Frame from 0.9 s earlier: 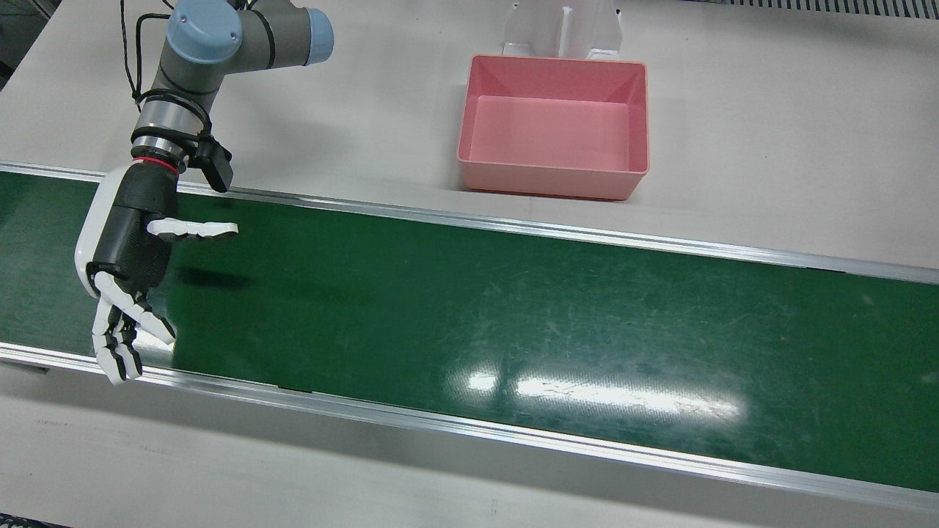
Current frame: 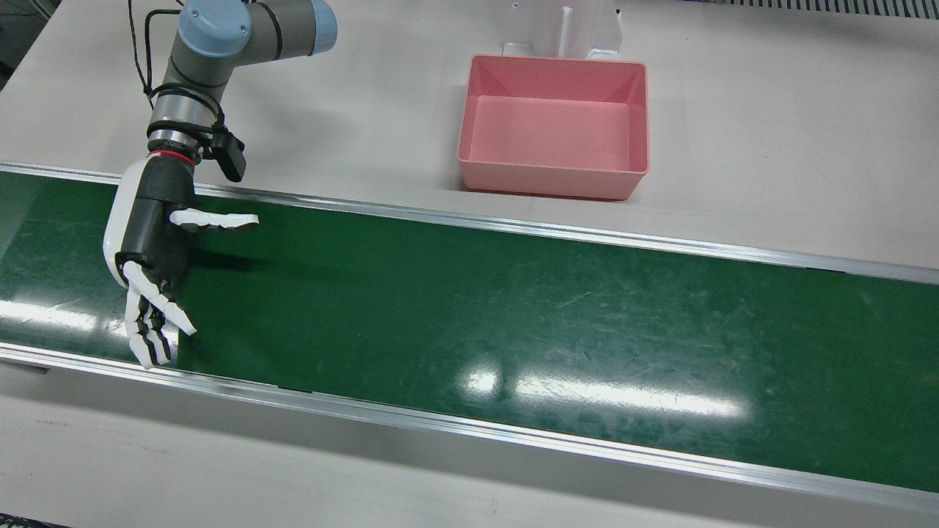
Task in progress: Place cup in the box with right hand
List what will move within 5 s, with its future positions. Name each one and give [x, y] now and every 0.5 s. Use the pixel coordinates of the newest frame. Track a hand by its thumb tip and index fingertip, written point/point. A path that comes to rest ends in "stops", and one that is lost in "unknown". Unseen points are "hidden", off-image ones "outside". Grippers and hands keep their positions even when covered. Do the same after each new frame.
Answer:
blue plastic cup: hidden hidden hidden [812, 334] [719, 321] [626, 308] [532, 295] [445, 284] [363, 274] [296, 262] [246, 250]
five-fingered robot hand: [257, 220]/[194, 333] [264, 219]/[205, 330] [272, 218]/[216, 328] [277, 217]/[224, 325] [276, 218]/[223, 325] [275, 219]/[222, 324] [275, 215]/[223, 323] [279, 209]/[229, 320] [285, 206]/[236, 318] [282, 208]/[236, 309] [270, 216]/[230, 292]

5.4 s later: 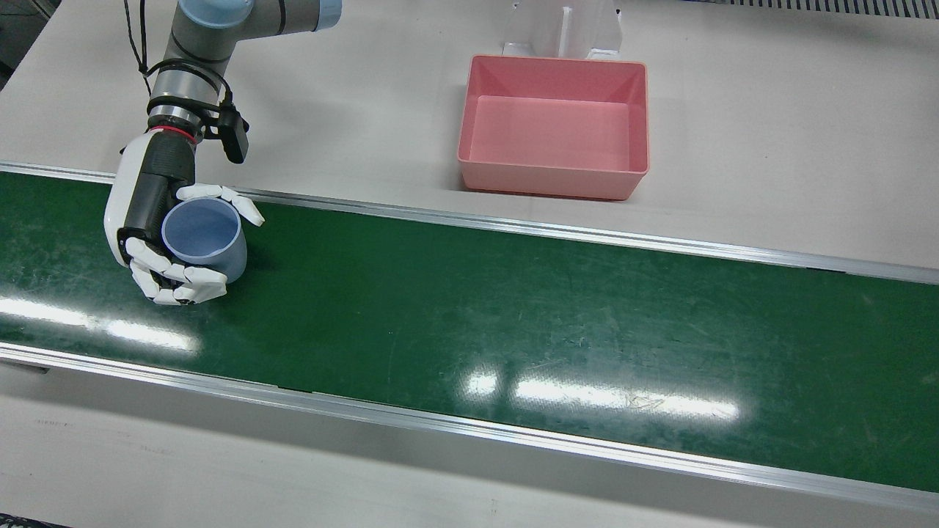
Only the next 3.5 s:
blue plastic cup: [205, 241] [259, 170] [362, 111] [496, 57] [541, 60] [542, 87] [540, 115] [537, 143]
five-fingered robot hand: [261, 223]/[225, 279] [300, 144]/[279, 205] [388, 78]/[389, 139] [508, 19]/[532, 78] [554, 21]/[580, 71] [503, 41]/[516, 102] [440, 61]/[439, 138] [378, 81]/[362, 173]

